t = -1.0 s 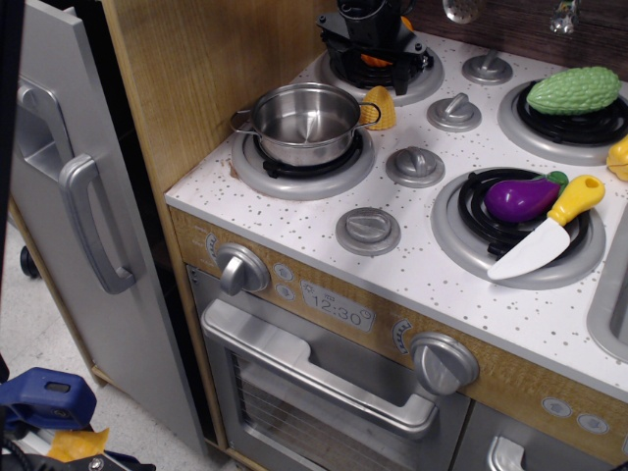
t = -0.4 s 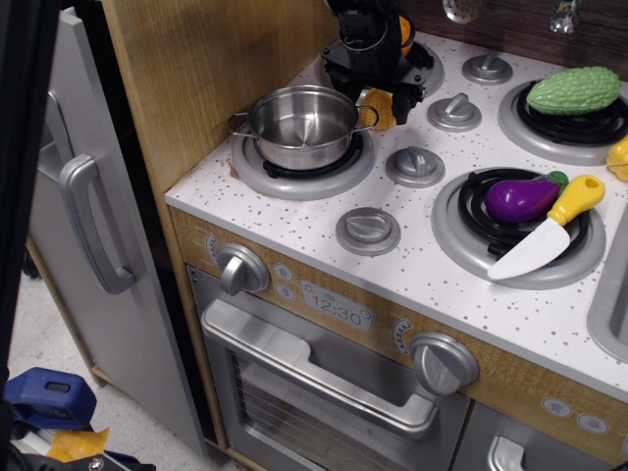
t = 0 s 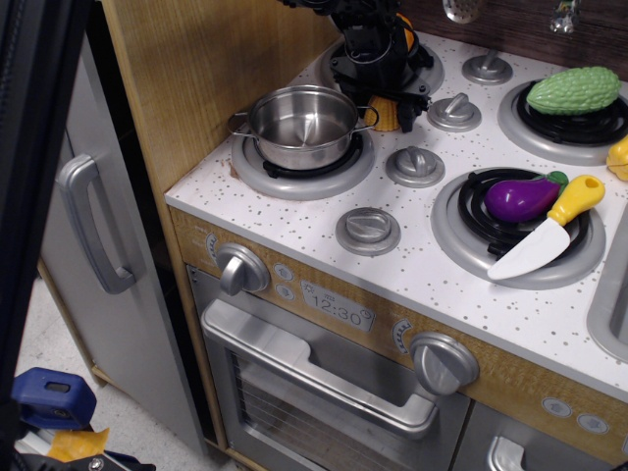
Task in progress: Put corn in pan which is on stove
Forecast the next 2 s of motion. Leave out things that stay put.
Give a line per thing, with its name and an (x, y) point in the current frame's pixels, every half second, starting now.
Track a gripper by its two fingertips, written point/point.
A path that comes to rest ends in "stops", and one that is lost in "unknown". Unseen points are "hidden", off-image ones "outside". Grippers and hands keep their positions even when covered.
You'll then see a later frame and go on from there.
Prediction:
yellow toy corn piece: (383, 110) (381, 104) (368, 84) (340, 34) (320, 53)
black robot gripper: (357, 117)/(407, 132) (360, 109)/(401, 122) (349, 87)/(388, 103) (322, 39)/(362, 55) (301, 60)/(344, 77)

